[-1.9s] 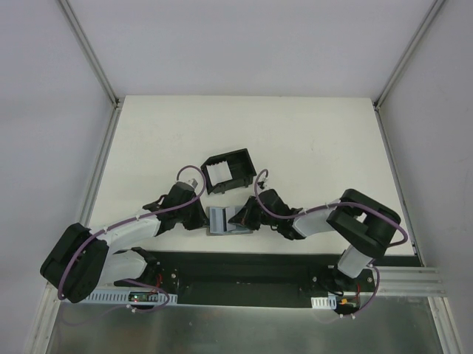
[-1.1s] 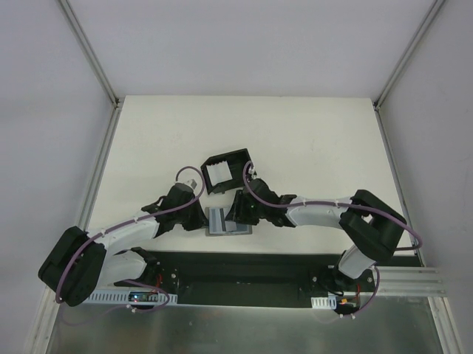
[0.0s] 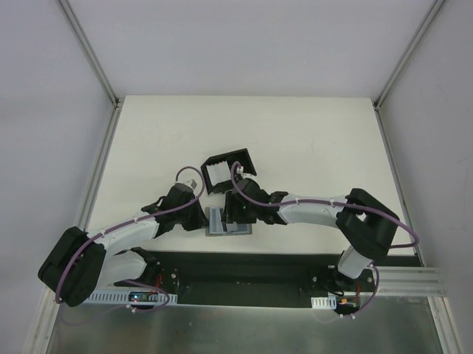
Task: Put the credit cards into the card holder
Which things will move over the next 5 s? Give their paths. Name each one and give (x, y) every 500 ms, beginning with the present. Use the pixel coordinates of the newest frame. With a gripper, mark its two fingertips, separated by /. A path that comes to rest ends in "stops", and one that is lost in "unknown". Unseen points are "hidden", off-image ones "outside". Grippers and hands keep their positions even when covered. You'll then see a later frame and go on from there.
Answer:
light credit card with black stripe: (228, 220) (223, 220) (220, 221) (219, 221) (218, 221) (218, 221) (218, 221) (218, 221) (217, 221) (216, 225) (216, 228)
robot's right gripper: (223, 219)/(236, 219) (217, 221)/(229, 220) (212, 219)/(223, 218) (216, 216)/(229, 215) (214, 220)/(224, 220) (219, 212)/(230, 211) (230, 215)/(242, 213) (235, 212)/(246, 210) (238, 214)/(251, 212) (229, 221)/(243, 220) (232, 228)/(246, 228)

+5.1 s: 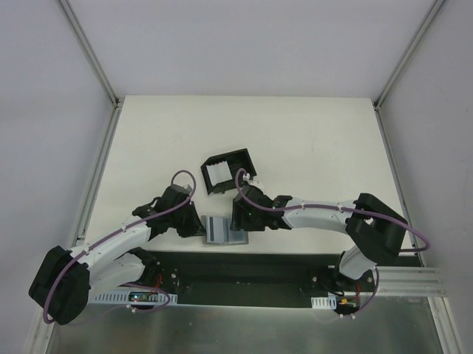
robot's right gripper: (232, 228)/(245, 228) (232, 227)/(241, 227) (230, 224)/(236, 224) (225, 223)/(233, 223) (217, 223)/(227, 222) (214, 224)/(225, 223) (214, 224)/(225, 223) (223, 215)/(237, 213) (240, 220)/(255, 218) (243, 221)/(251, 220) (247, 221)/(250, 221)

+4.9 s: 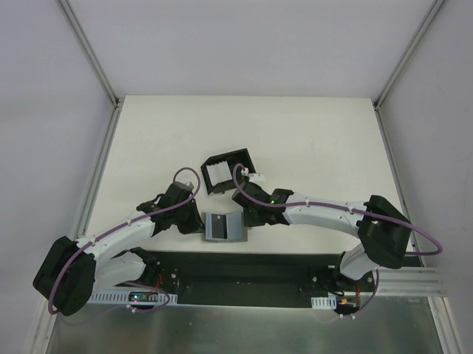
grey card holder with clear sleeves: (225, 227) (225, 227) (225, 227) (225, 225) (225, 222) (225, 219) stops
robot's left gripper: (206, 229)/(207, 229) (206, 229)/(207, 229) (206, 228)/(207, 228) (207, 227)/(207, 227) (208, 224)/(208, 224) (208, 222)/(209, 221) (210, 217)/(210, 217) (209, 218)/(209, 218) (213, 211)/(213, 211) (223, 216)/(229, 216) (221, 214)/(233, 215)
robot's right gripper: (247, 221)/(249, 221) (246, 222)/(251, 221) (228, 213)/(242, 211) (208, 225)/(221, 222) (216, 225)/(229, 221) (231, 219)/(245, 216) (241, 217)/(254, 215) (246, 213)/(248, 212) (251, 220)/(251, 220) (247, 218)/(247, 218) (246, 216)/(246, 216)

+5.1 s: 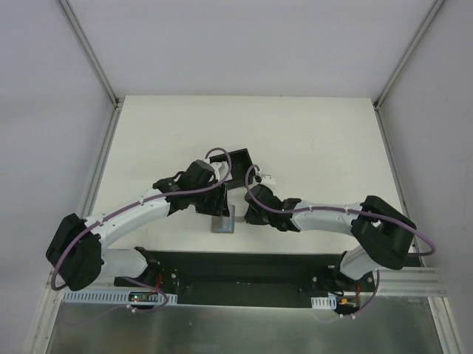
robot's left gripper: (219, 212)/(230, 214) (211, 209)/(212, 209) (222, 211)/(223, 211) (220, 218)/(221, 218) (221, 217)/(222, 217) (221, 218)/(223, 218) (219, 219)/(222, 219) (217, 218)/(225, 219) stops
robot's right gripper: (246, 216)/(246, 216) (247, 216)/(247, 216) (245, 214)/(245, 214) (242, 212)/(242, 212) (240, 211)/(240, 211) (230, 215)/(231, 215) (222, 216)/(231, 216) (236, 217)/(239, 217) (237, 212)/(239, 212) stops

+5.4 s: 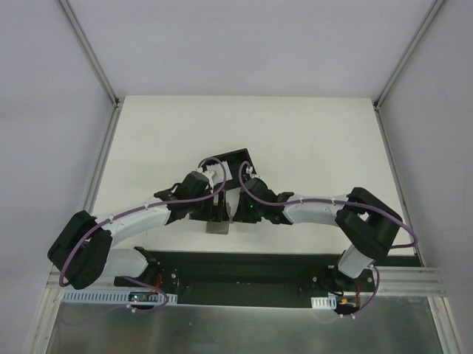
robot's left gripper: (209, 216)/(228, 218) (199, 217)/(222, 218) (208, 219)/(221, 220) (211, 220)/(219, 221) stops

